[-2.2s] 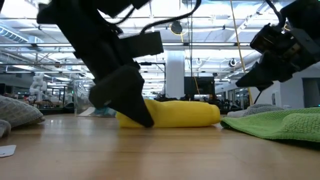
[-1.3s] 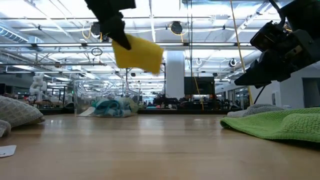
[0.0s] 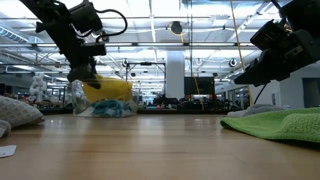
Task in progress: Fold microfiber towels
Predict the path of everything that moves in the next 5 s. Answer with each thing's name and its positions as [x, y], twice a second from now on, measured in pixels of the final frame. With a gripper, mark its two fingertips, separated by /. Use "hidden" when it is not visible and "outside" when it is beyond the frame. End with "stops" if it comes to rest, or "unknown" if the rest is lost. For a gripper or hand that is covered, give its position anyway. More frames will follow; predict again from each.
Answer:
yellow microfiber towel: [107, 89] [105, 94] [103, 97] [102, 100] [101, 101] stops
gray waffle-weave towel: [14, 114] [14, 114] [14, 114] [14, 114] [14, 114] [14, 114] [14, 114] [14, 114] [14, 114] [15, 114] [30, 106]
robot's left gripper: [100, 86]/[99, 89] [101, 82]/[100, 83] [117, 69]/[119, 66] [119, 105]/[120, 104] [117, 88]/[119, 86] [108, 104]/[109, 104] [111, 64]/[111, 64] [73, 55]/[71, 52] [36, 103]/[30, 107] [41, 123]/[36, 125] [82, 78]/[82, 78]
robot's right gripper: [235, 87]/[234, 87] [235, 86]/[234, 87] [235, 86]/[234, 87] [235, 86]/[234, 86] [235, 86]/[234, 87] [235, 86]/[234, 87] [240, 90]/[238, 91] [259, 91]/[256, 92] [260, 88]/[257, 89] [260, 88]/[258, 90] [247, 75]/[245, 77]

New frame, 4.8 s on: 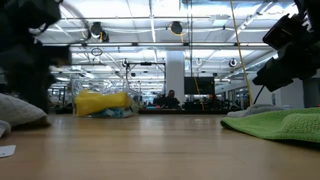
gray waffle-weave towel: [17, 113] [56, 92] [82, 99] [90, 102] [94, 102] [98, 102] [125, 101] [127, 100] [136, 89] [151, 85] [165, 81]
robot's left gripper: [50, 113]/[49, 113] [124, 25]/[124, 25] [168, 39]/[169, 38] [169, 48]/[170, 48] [170, 47]/[170, 47] [177, 40]/[177, 40] [166, 29]/[174, 27] [195, 38]/[199, 43] [191, 5]/[191, 5] outside [165, 1]/[165, 1]
robot's right gripper: [255, 87]/[253, 88] [235, 41]/[232, 45] [198, 10]/[194, 25] [170, 43]/[172, 53] [168, 62]/[172, 70] [167, 64]/[168, 64] [194, 64]/[194, 64] [193, 55]/[193, 56] [208, 52]/[204, 57] [199, 71]/[198, 84] [222, 104]/[219, 110]

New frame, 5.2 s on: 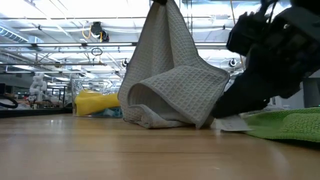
gray waffle-weave towel: [170, 80] [166, 80] [159, 80] [163, 68] [171, 58] [160, 63] [164, 63] [165, 59] [179, 61] [186, 68] [163, 71]
green microfiber towel: [280, 125] [280, 126] [280, 126] [280, 126] [281, 124] [283, 122] [282, 126] [282, 127] [283, 127] [285, 129] [286, 129]
robot's left gripper: [165, 1]/[165, 1] [165, 2]/[166, 2] [165, 2]/[166, 2] outside outside outside outside outside outside outside outside
robot's right gripper: [213, 116]/[212, 122] [195, 123]/[199, 127] [189, 129]/[189, 129] [225, 59]/[224, 59] [289, 10]/[289, 10] outside outside outside outside outside outside

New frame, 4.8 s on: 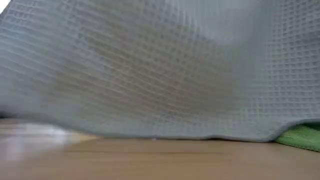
gray waffle-weave towel: [163, 68] [162, 74] [161, 80] [163, 84] [165, 85] [168, 84] [167, 86] [171, 92] [171, 97] stops
robot's left gripper: outside outside [89, 17]/[89, 17] [89, 40]/[89, 40] [75, 68]/[74, 68] [113, 34]/[113, 34] [100, 41]/[100, 42] [86, 64]/[86, 64] [76, 76]/[76, 77] [78, 84]/[78, 84] [77, 84]/[77, 85]
robot's right gripper: outside outside [247, 26]/[246, 26] [240, 68]/[240, 68] [254, 73]/[254, 73] [274, 64]/[274, 64] [263, 61]/[262, 61] [269, 63]/[268, 63] [277, 79]/[277, 80] [270, 80]/[270, 80] [270, 76]/[270, 76]

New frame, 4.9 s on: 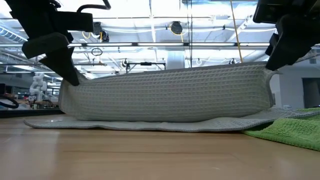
gray waffle-weave towel: [171, 99] [171, 100] [177, 101] [176, 104] [176, 107] [176, 109] [162, 117] [166, 120] [166, 121] [165, 121] [155, 122]
robot's left gripper: [77, 84]/[77, 85] [85, 79]/[85, 79] [85, 84]/[85, 84] [77, 95]/[77, 96] [79, 97]/[79, 97] [72, 100]/[72, 101] [71, 101]/[70, 102] [59, 107]/[53, 109] [27, 107]/[15, 105] [91, 69]/[89, 67] [62, 131]/[57, 134]
robot's right gripper: [267, 77]/[267, 77] [261, 78]/[261, 78] [302, 82]/[302, 83] [282, 86]/[282, 87] [286, 91]/[286, 91] [293, 99]/[293, 99] [306, 94]/[299, 102] [296, 90]/[285, 101] [286, 78]/[274, 90] [239, 65]/[233, 75] [210, 88]/[205, 95]

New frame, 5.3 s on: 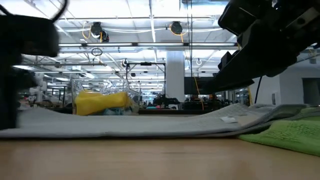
gray waffle-weave towel: [142, 124] [136, 127] [136, 127] [135, 127] [128, 125] [118, 122] [112, 119] [107, 117] [106, 116] [104, 115] [103, 114]
robot's left gripper: outside [11, 83]/[2, 82] [24, 97]/[11, 103] [14, 124]/[1, 127] [9, 111]/[8, 111] [20, 79]/[19, 79] [25, 70]/[24, 69] [32, 68]/[31, 68] [31, 67]/[30, 66] [35, 65]/[34, 65] [28, 75]/[18, 66]
robot's right gripper: [210, 92]/[204, 98] [194, 92]/[191, 96] [189, 96]/[185, 96] [191, 97]/[185, 98] [164, 59]/[164, 69] [115, 40]/[119, 54] [51, 59]/[58, 71] [40, 63]/[45, 71] [42, 68]/[46, 75] [41, 72]/[42, 74] [48, 76]/[48, 76]

